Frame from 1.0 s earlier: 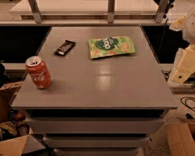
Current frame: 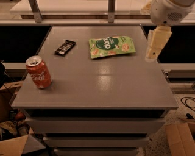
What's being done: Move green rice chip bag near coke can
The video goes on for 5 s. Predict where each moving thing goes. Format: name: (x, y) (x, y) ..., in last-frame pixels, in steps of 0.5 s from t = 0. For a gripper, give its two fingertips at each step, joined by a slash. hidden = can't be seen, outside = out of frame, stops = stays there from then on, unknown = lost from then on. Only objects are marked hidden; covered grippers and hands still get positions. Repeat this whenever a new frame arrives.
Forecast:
green rice chip bag: (112, 47) (112, 47) (112, 47) (112, 47) (112, 47) (112, 47) (112, 47) (112, 45) (114, 44) (111, 39) (105, 36)
robot gripper: (149, 61)/(141, 12) (135, 52)/(124, 12) (124, 52)/(116, 21) (116, 54)/(112, 30) (114, 55)/(111, 33) (111, 56)/(109, 37) (110, 55)/(109, 41) (110, 52)/(110, 45) (112, 46)/(112, 44) (109, 40)/(109, 37) (103, 36)/(103, 33)

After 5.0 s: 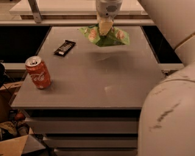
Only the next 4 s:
green rice chip bag: (105, 36) (94, 42) (86, 50) (82, 56) (81, 60) (81, 63) (82, 68) stops
robot gripper: (103, 36)/(103, 33) (93, 43)/(93, 39) (85, 51)/(85, 47) (80, 57)/(80, 54) (79, 60)/(79, 57) (78, 64)/(78, 61) (79, 70)/(78, 57) (81, 76)/(78, 50) (82, 77)/(79, 49)

